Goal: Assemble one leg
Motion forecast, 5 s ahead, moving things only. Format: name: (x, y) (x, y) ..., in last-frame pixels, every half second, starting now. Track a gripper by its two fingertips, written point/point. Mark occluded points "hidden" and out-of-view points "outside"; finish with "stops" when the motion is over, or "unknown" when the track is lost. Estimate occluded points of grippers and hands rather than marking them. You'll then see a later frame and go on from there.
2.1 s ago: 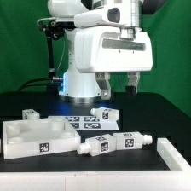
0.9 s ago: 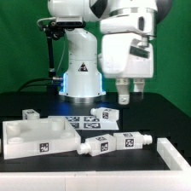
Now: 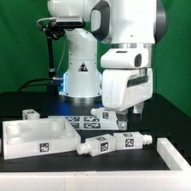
white table leg with tags: (132, 141) (132, 141) (132, 141) (132, 140) (132, 140) (129, 132) (127, 122) (135, 123) (140, 125) (142, 127) (142, 127)
gripper: (125, 128)/(135, 122) (129, 127)/(137, 121) (132, 131)/(136, 124) (129, 141)/(132, 131) (127, 144)/(130, 134) (127, 137)/(128, 133) (120, 124)/(119, 121) (132, 124)/(131, 121) (139, 129)/(138, 126) (141, 130)/(139, 125) (130, 119)/(126, 113)

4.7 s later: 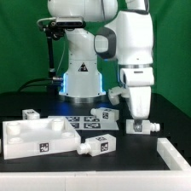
white table leg with tags: (98, 145) (98, 145) (98, 145) (98, 145) (95, 143) (91, 141) (87, 141) (87, 142) (86, 143) stops
gripper: (138, 129)/(134, 122) (125, 121)/(120, 115) (116, 134)/(110, 126) (112, 139)/(107, 131) (105, 142)/(102, 133) (98, 145)/(97, 136) (101, 142)/(101, 138) (102, 140)/(102, 140) (100, 136)/(99, 135) (96, 135)/(88, 127) (93, 133)/(92, 126)

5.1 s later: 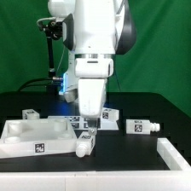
white table leg with tags: (86, 144) (86, 144) (86, 144) (86, 144) (86, 144) (86, 144) (86, 144) (87, 144) (90, 144) (90, 132) (90, 121)
gripper: (93, 133)/(96, 126) (93, 134)/(98, 126) (92, 130)/(115, 125) (91, 128)/(119, 126) (89, 128)/(118, 128) (81, 130)/(109, 131) (82, 136)/(109, 137) (84, 139)/(107, 140) (89, 139)/(102, 139) (91, 126)/(103, 126) (91, 115)/(103, 116)

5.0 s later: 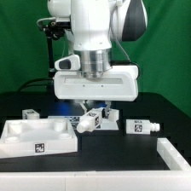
white table leg with tags: (90, 121) (97, 125) (98, 128) stops
white square tabletop: (38, 137) (38, 137) (38, 137) (38, 137) (38, 137) (38, 137) (38, 137) (38, 137) (38, 137) (39, 137) (46, 133)
gripper: (91, 115)/(103, 116) (98, 118)/(108, 118) (98, 124)/(108, 125) (92, 118)/(112, 119) (59, 106)/(86, 105) (61, 107)/(88, 105) (33, 111)/(61, 108) outside/(26, 128) outside/(22, 134) (3, 137)/(13, 135) (11, 134)/(13, 134)

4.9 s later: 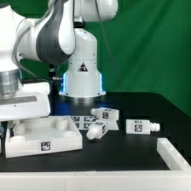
white table leg with tags: (98, 129) (98, 129) hidden hidden hidden hidden hidden hidden hidden hidden (94, 128)
white square tabletop: (43, 136) (59, 120) (93, 130) (107, 135) (119, 144) (127, 151) (127, 154) (128, 158) (127, 159) stops
gripper: (8, 136)/(10, 136) (26, 117)/(28, 117) (54, 123)/(56, 123) (69, 132)/(71, 132) (73, 135)/(76, 135) (85, 146)/(87, 146) (85, 147)/(87, 147) (85, 154)/(87, 154) (84, 155)/(87, 155) (79, 155)/(92, 155) (73, 141)/(104, 140)

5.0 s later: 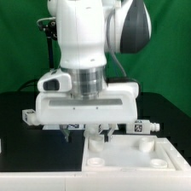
gripper: (73, 141)/(104, 140) (87, 124)/(116, 123) (110, 116)/(138, 118) (114, 117)/(141, 120) (114, 116)/(138, 121) (119, 115)/(140, 120) (121, 117)/(132, 123) (120, 116)/(128, 122) (124, 113)/(128, 121) (120, 117)/(122, 126) (129, 119)/(131, 129)

